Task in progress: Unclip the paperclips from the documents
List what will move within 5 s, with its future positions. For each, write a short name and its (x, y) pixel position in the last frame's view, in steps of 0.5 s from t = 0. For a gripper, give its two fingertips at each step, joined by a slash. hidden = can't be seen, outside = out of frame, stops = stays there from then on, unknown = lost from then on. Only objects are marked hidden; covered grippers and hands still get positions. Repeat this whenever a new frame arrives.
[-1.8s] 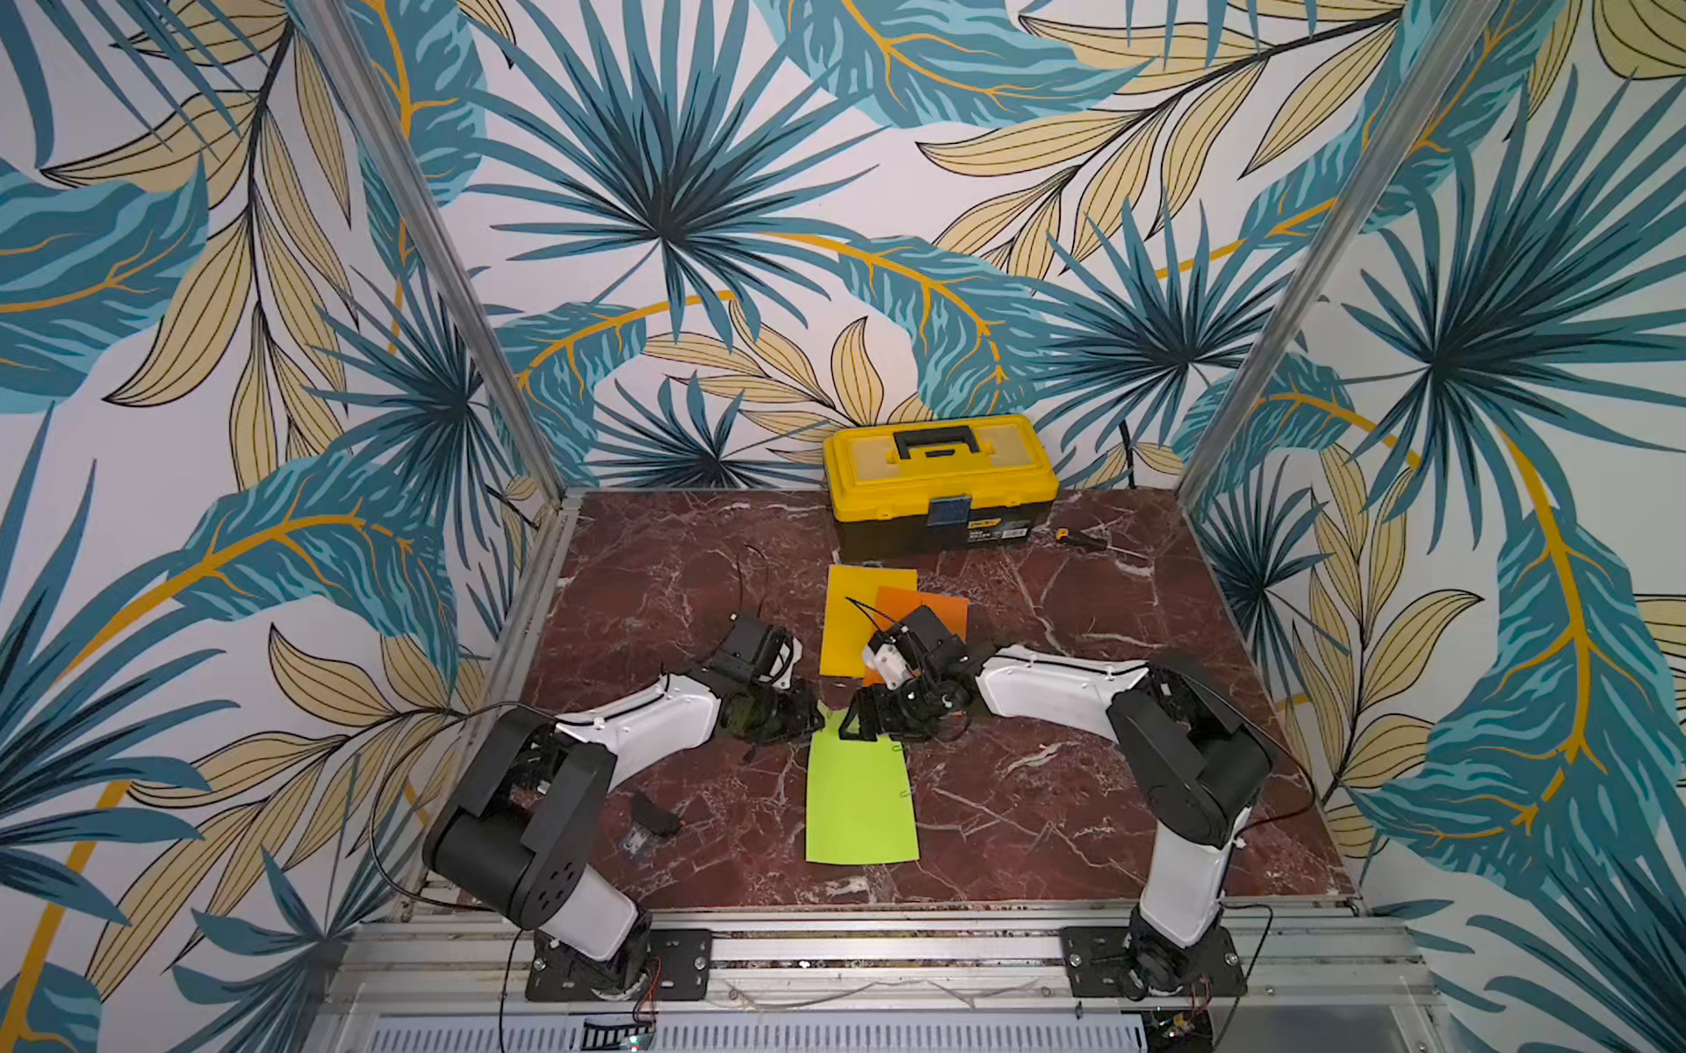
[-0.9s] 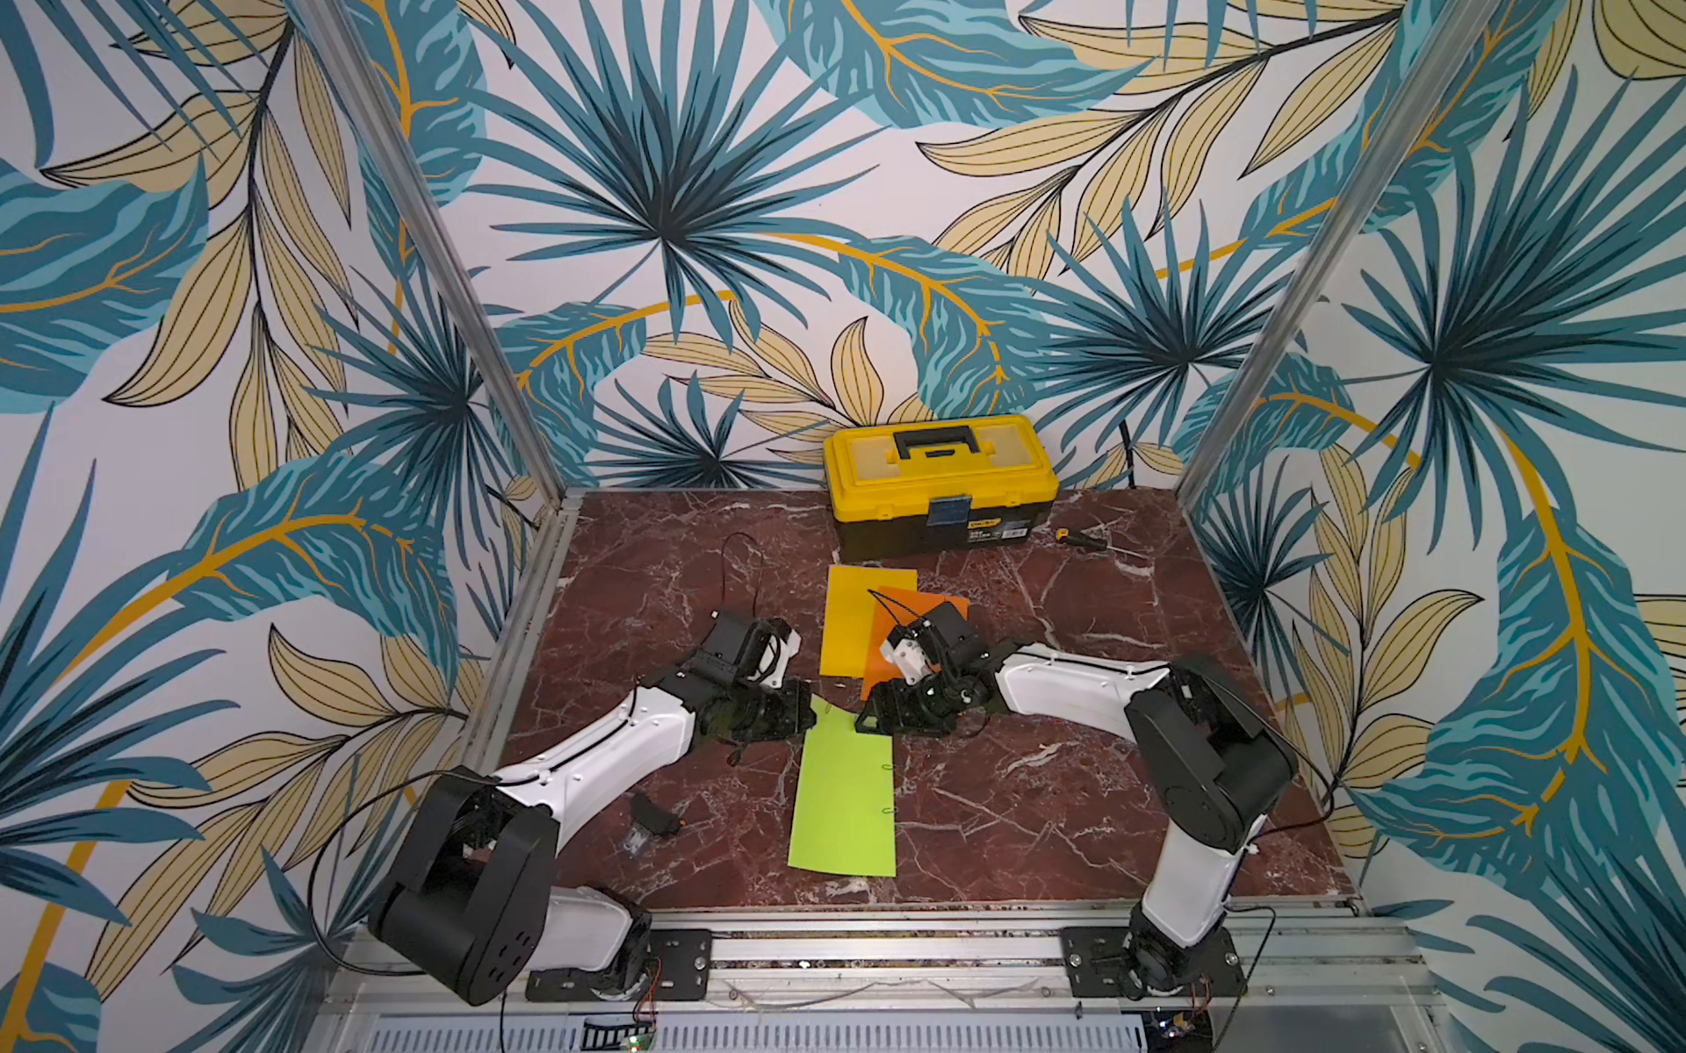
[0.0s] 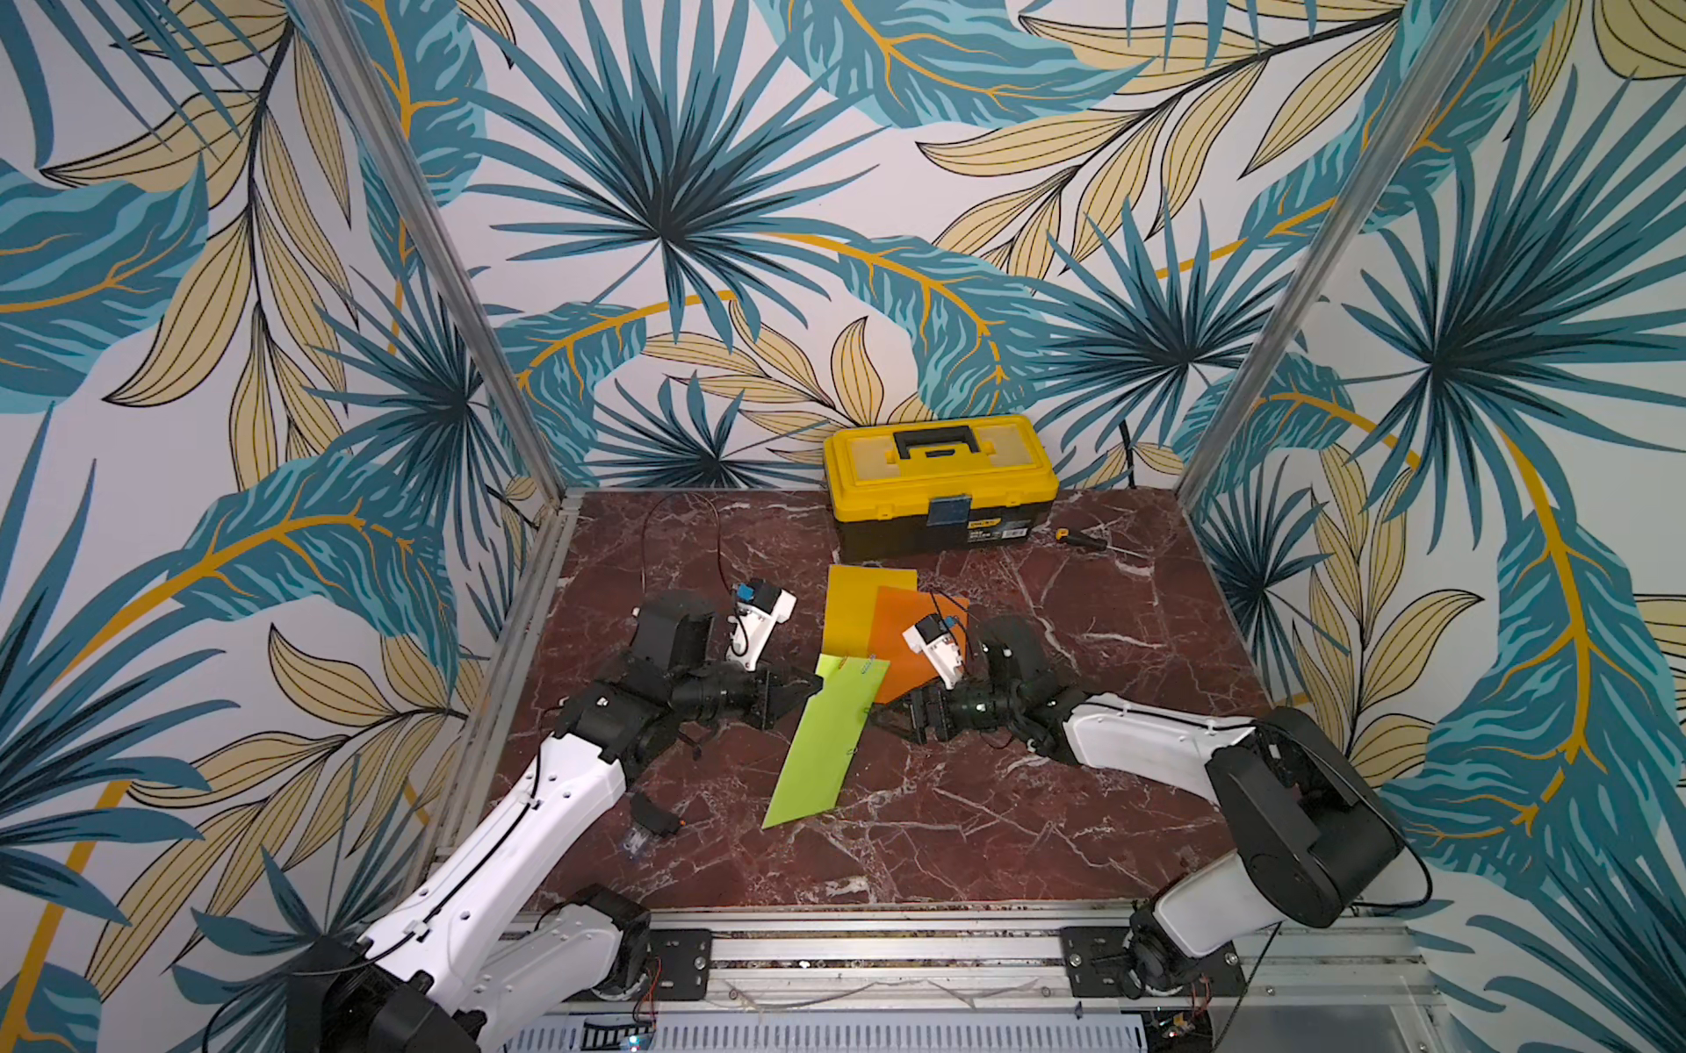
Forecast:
lime green paper sheet: (825, 740) (839, 719) (846, 717) (849, 709) (851, 712) (853, 715) (852, 723) (847, 735) (838, 737) stops
second small paperclip: (864, 669) (886, 650) (891, 648) (893, 648) (891, 650) (889, 652) (888, 653) (888, 663) (885, 676) (885, 684) (893, 692)
third small paperclip: (859, 719) (873, 708) (885, 706) (894, 706) (899, 710) (904, 714) (908, 720) (903, 728) (891, 729) stops
left gripper: (822, 682)/(819, 687) (833, 666)/(830, 671) (833, 661)/(831, 667) (828, 654)/(826, 662) (834, 662)/(833, 669) (840, 670)/(840, 676) (844, 674)/(844, 679) (843, 684)/(843, 689) (840, 697)/(840, 702) (843, 705)/(843, 710) (848, 710)/(848, 716)
right gripper: (872, 706)/(880, 724) (873, 688)/(881, 696) (881, 679)/(885, 687) (885, 677)/(885, 684) (884, 677)/(884, 683) (883, 677)/(883, 682) (882, 678)/(882, 683) (889, 688)/(891, 694) (907, 700)/(910, 708) (904, 678)/(909, 657) (877, 679)/(879, 655)

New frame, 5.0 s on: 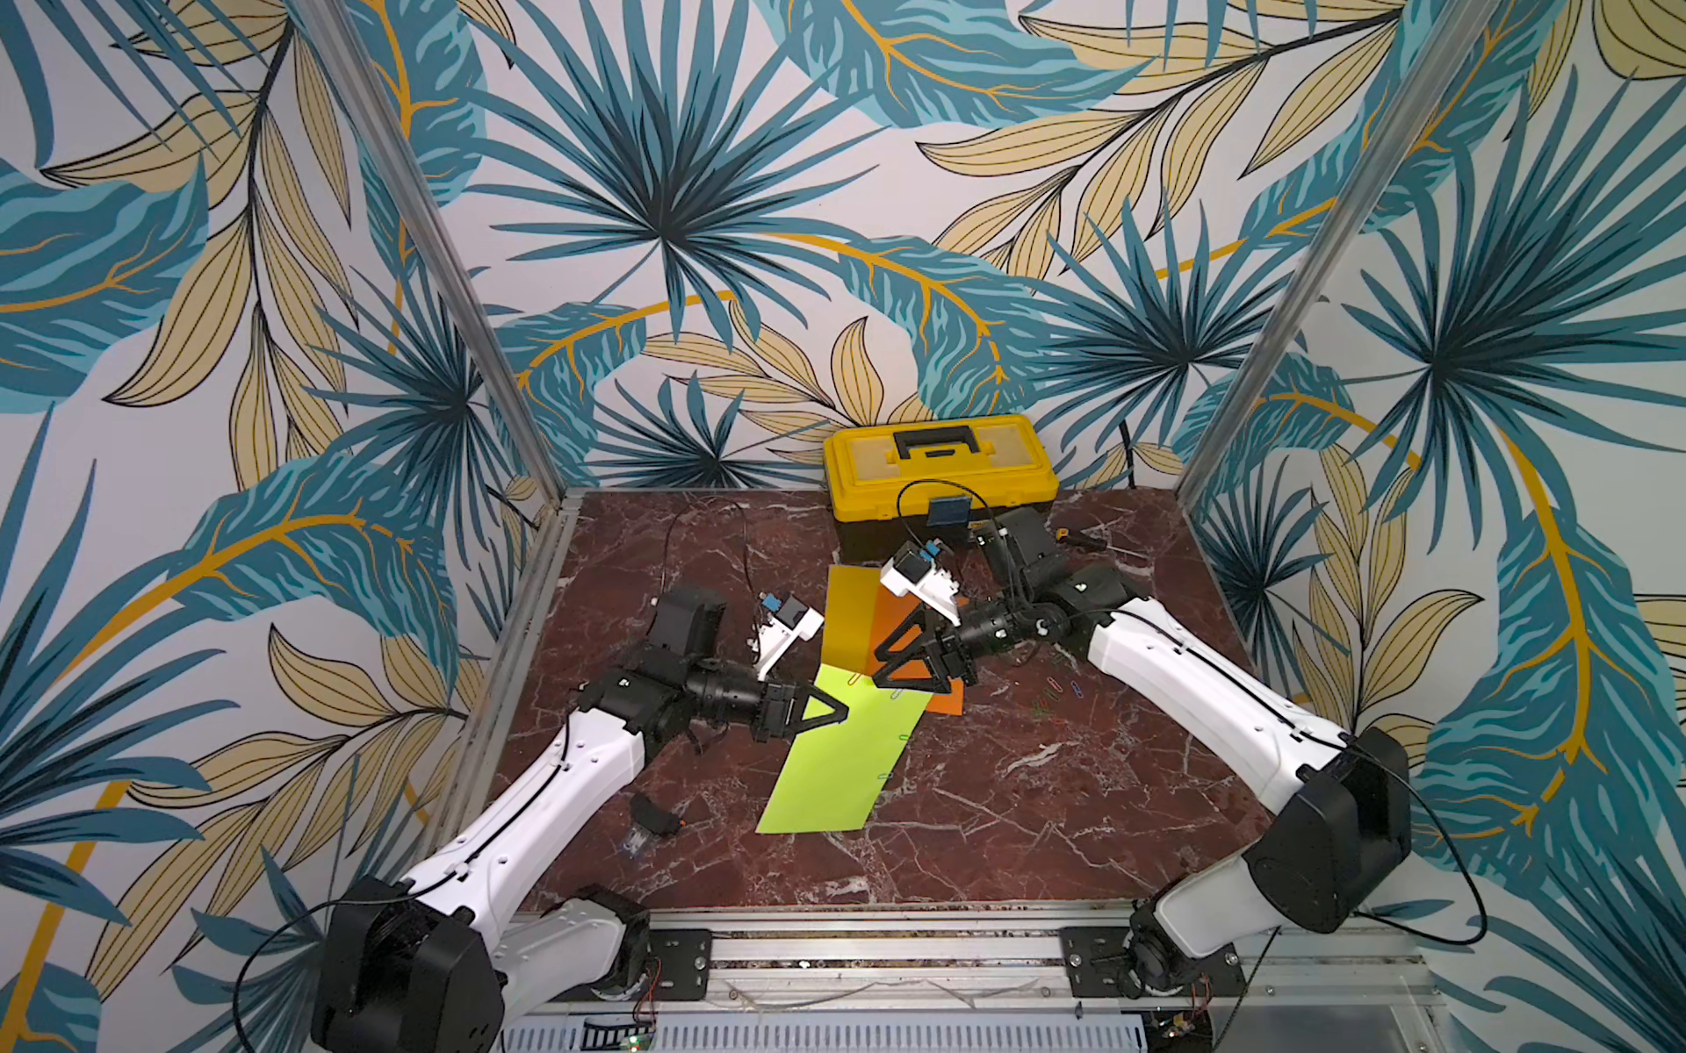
first small paperclip: (853, 679) (857, 682) (859, 682) (856, 682) (856, 682) (856, 682) (859, 677) (864, 666) (921, 657) (990, 664) (1029, 679)
right gripper: (875, 679)/(877, 655) (863, 684)/(863, 670) (859, 684)/(859, 677) (856, 679)/(856, 677) (856, 679)/(856, 677) (856, 679)/(856, 677) (859, 674)/(859, 669) (864, 663)/(864, 658) (921, 654)/(921, 651) (990, 661)/(990, 658) (1029, 676)/(1029, 671)

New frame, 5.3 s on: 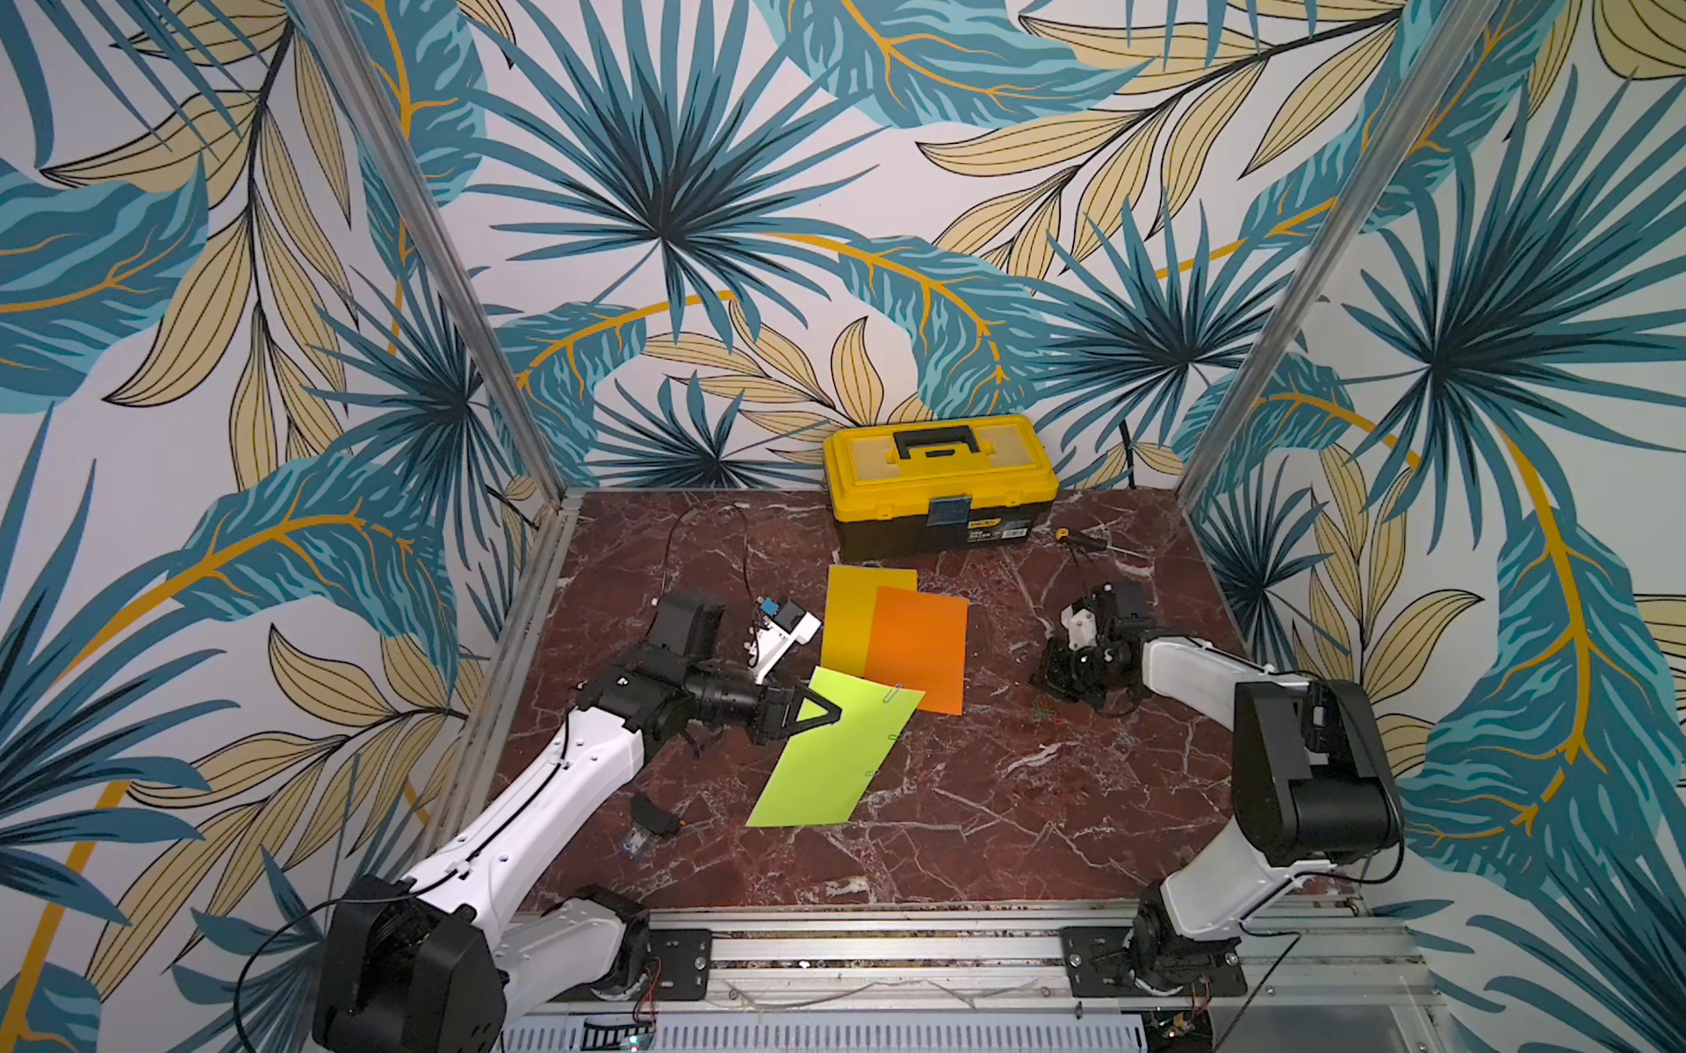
lime green paper sheet: (830, 748) (830, 748) (831, 737) (833, 720) (836, 698) (839, 690) (841, 689) (844, 692) (846, 695) (841, 702) (839, 709)
second small paperclip: (888, 695) (888, 695) (886, 683) (886, 664) (888, 639) (888, 631) (886, 629) (882, 627) stops
third small paperclip: (885, 737) (885, 737) (887, 726) (890, 707) (896, 678) (898, 670) (900, 671) (904, 678) (906, 682) stops
left gripper: (840, 713)/(840, 719) (840, 713)/(840, 719) (839, 701)/(839, 707) (837, 684)/(837, 689) (835, 661)/(835, 666) stops
right gripper: (1033, 684)/(1033, 679) (1035, 690)/(1030, 679) (1009, 673)/(1006, 662) (972, 659)/(974, 645) (923, 658)/(937, 630) (904, 656)/(925, 623) (897, 649)/(914, 625) (893, 647)/(902, 634) (889, 647)/(891, 642) (888, 650)/(890, 645) (891, 654)/(901, 628)

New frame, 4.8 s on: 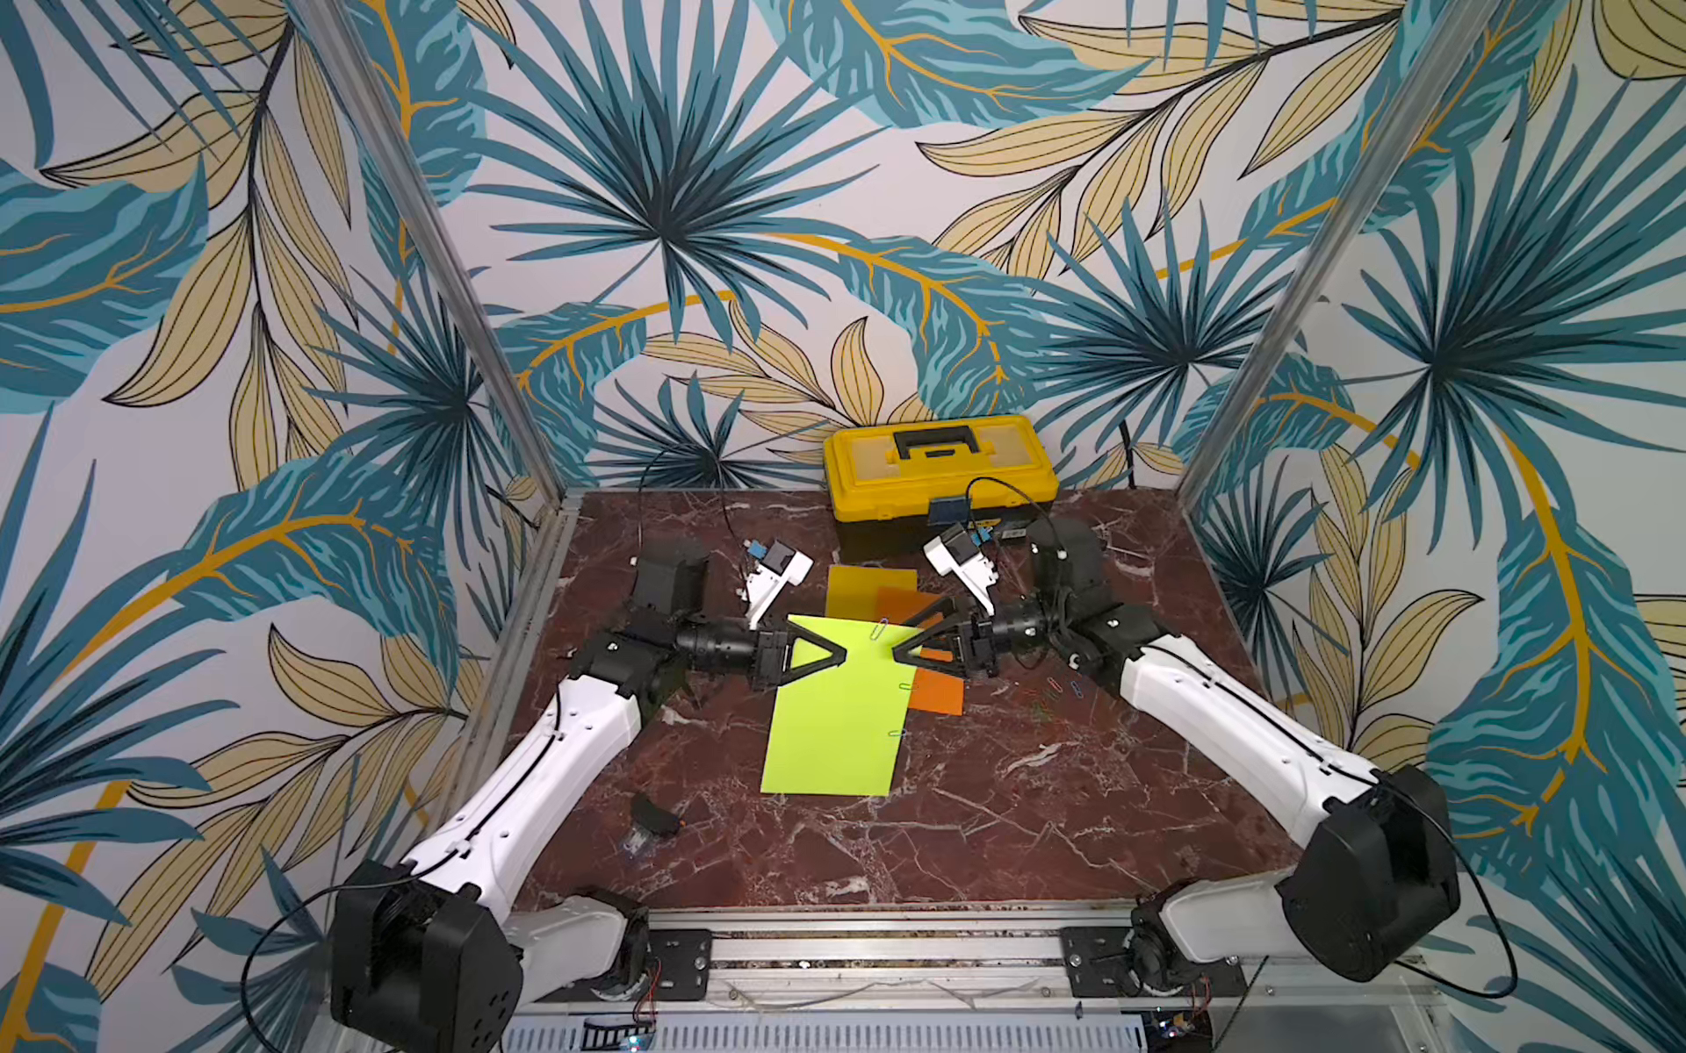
second small paperclip: (877, 634) (875, 647) (872, 660) (872, 663) (872, 662) (873, 659) (874, 655) (891, 638) (953, 628) (1026, 656) (1038, 669)
third small paperclip: (904, 687) (901, 701) (898, 715) stops
left gripper: (846, 653)/(846, 658) (844, 666)/(844, 671) (843, 678)/(843, 684) (843, 683)/(843, 689) stops
right gripper: (893, 653)/(904, 627) (888, 655)/(895, 632) (883, 658)/(886, 637) (878, 652)/(878, 641) (876, 650)/(876, 646) (875, 650)/(875, 647) (877, 648)/(877, 646) (894, 633)/(894, 630) (955, 623)/(955, 620) (1026, 653)/(1026, 648) (1038, 666)/(1038, 661)

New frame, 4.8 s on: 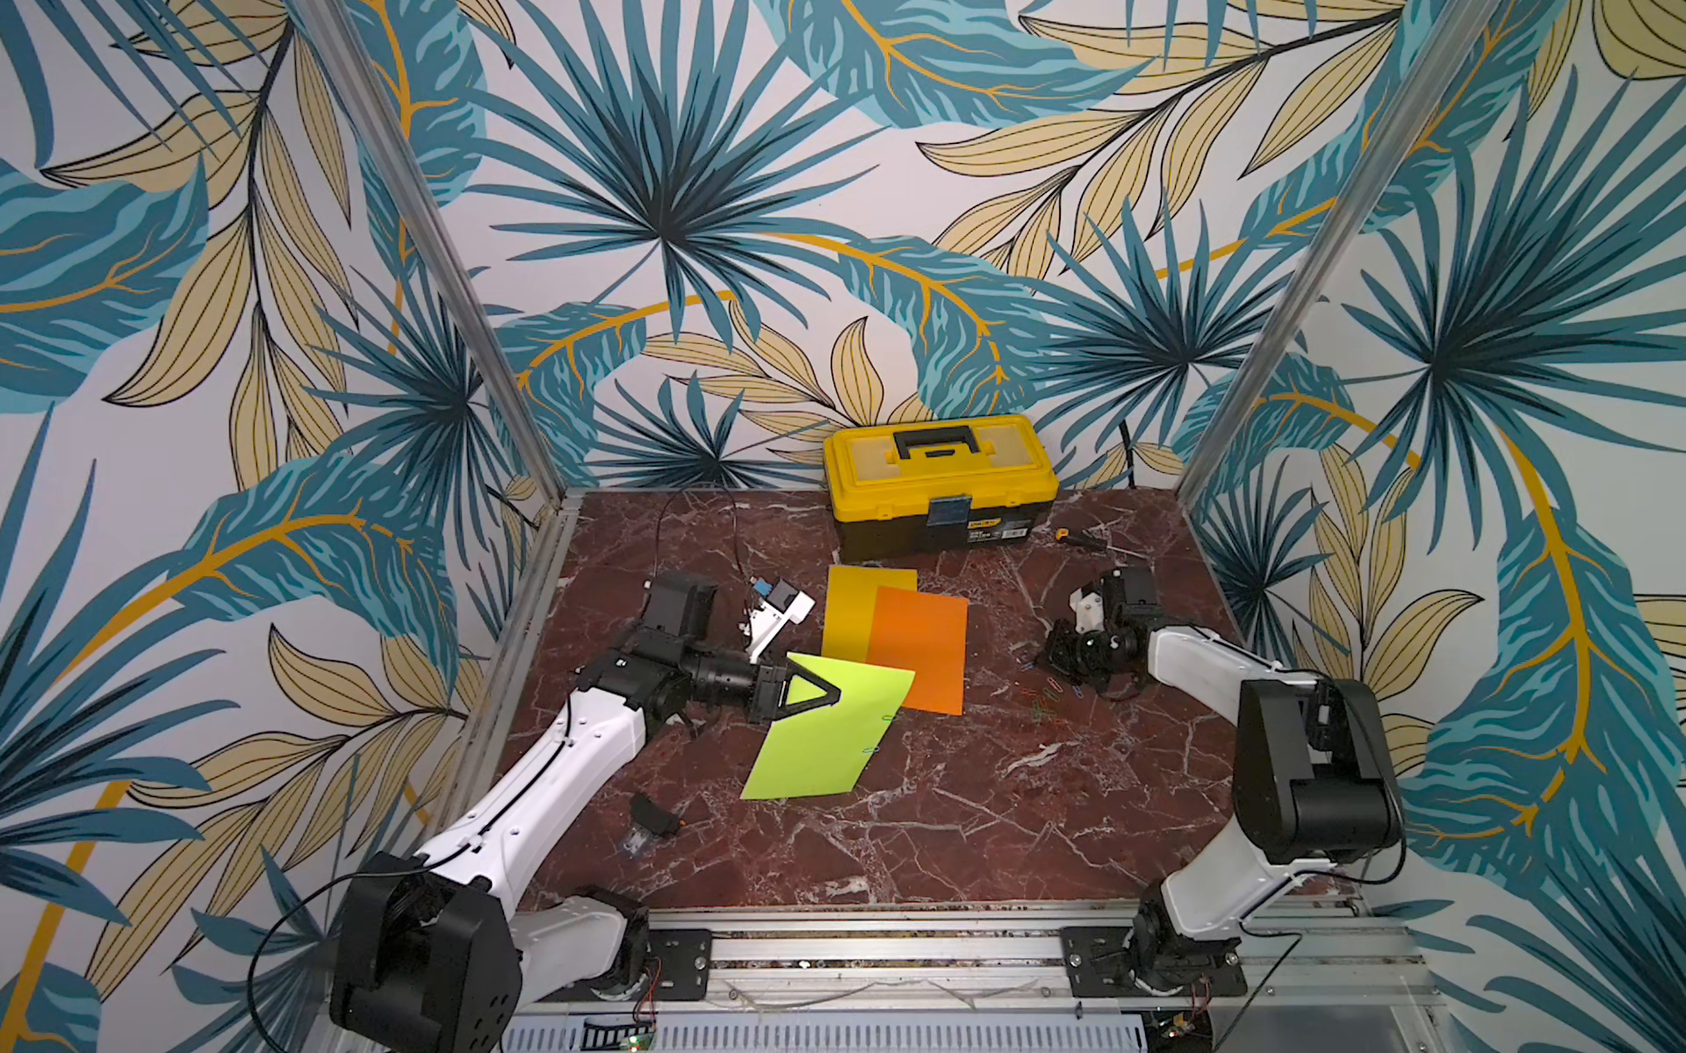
lime green paper sheet: (827, 727) (827, 727) (827, 727) (827, 724) (833, 684) (846, 661) stops
third small paperclip: (885, 716) (885, 716) (885, 716) (885, 713) (890, 669) (901, 640) stops
left gripper: (840, 692)/(840, 698) (840, 692)/(840, 698) (840, 692)/(840, 698) (840, 690)/(840, 695) (840, 650)/(840, 655) (848, 621)/(848, 627) stops
right gripper: (1038, 663)/(1038, 658) (1038, 673)/(1038, 667) (1040, 678)/(1036, 669) (1022, 663)/(1017, 653) (943, 632)/(946, 621) (925, 642)/(927, 613) (893, 634)/(904, 621) stops

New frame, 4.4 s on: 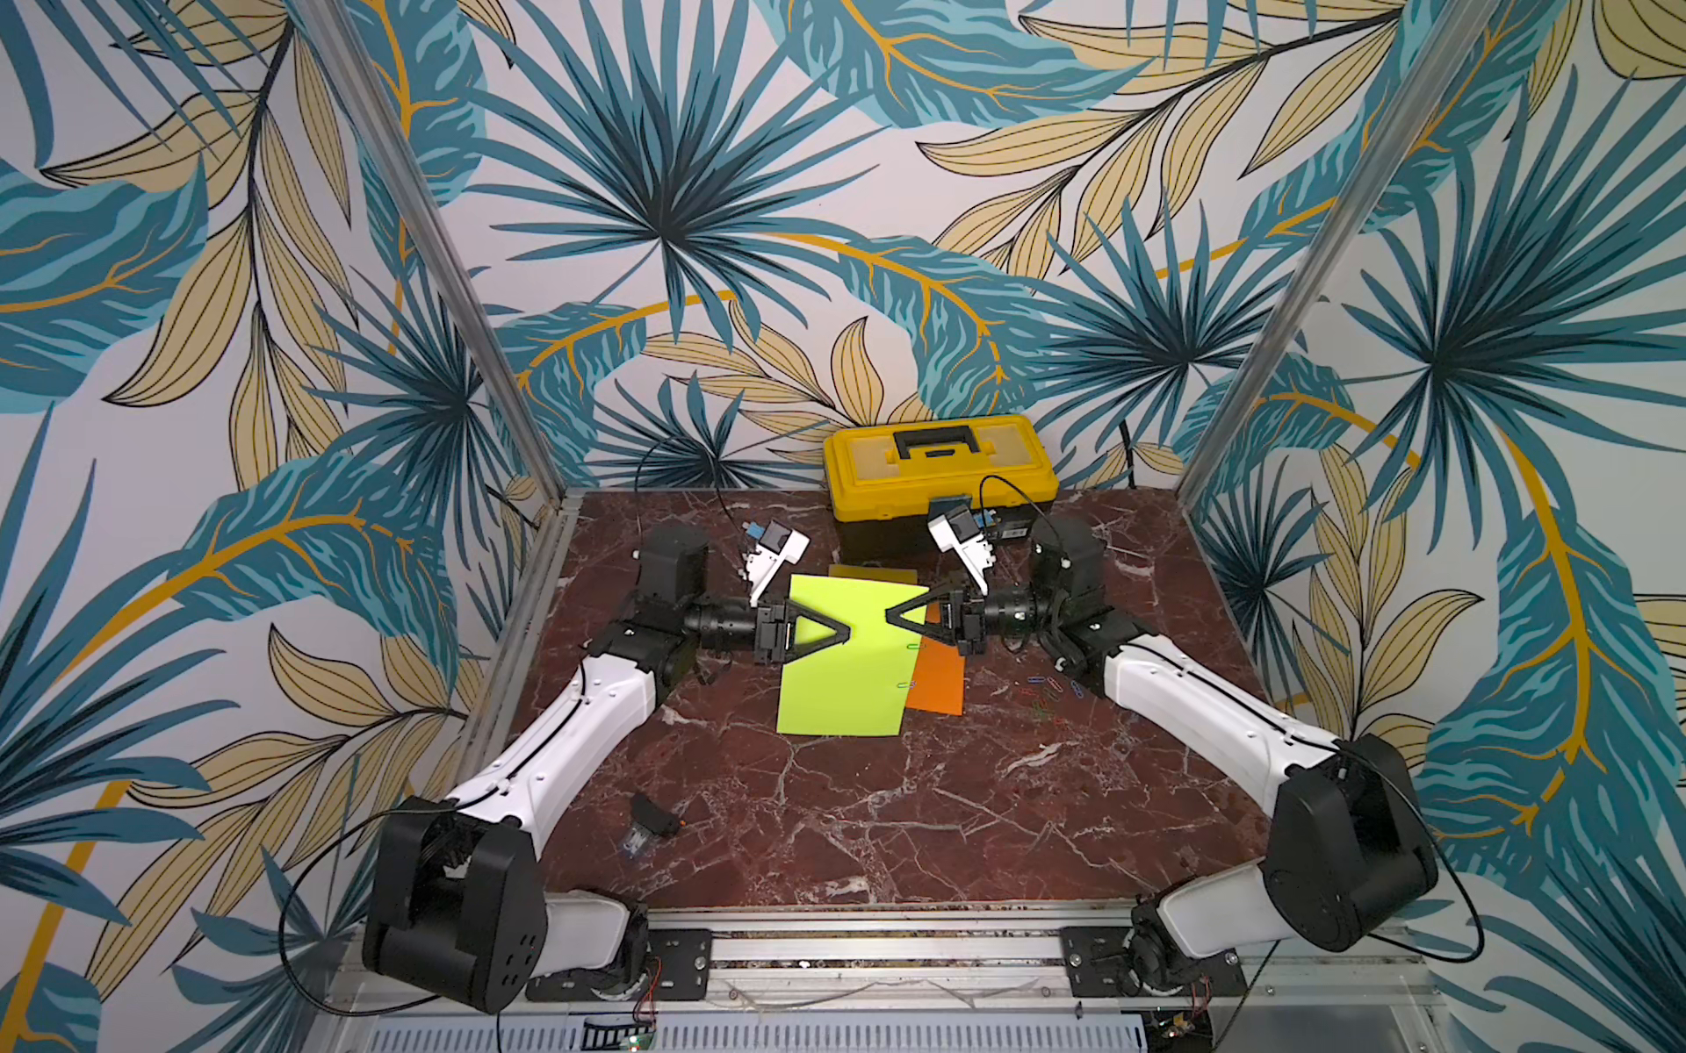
third small paperclip: (909, 648) (908, 646) (907, 644) (906, 642) (908, 646) (909, 648) (911, 645) (911, 645) (911, 645) (914, 645) (953, 648)
right gripper: (885, 619)/(885, 613) (890, 625)/(894, 616) (896, 631)/(903, 619) (901, 637)/(911, 621) (908, 647)/(916, 631) (911, 653)/(918, 639) (916, 649)/(917, 642) (917, 648)/(917, 642) (917, 648)/(917, 642) (917, 648)/(917, 642) (955, 651)/(955, 646)

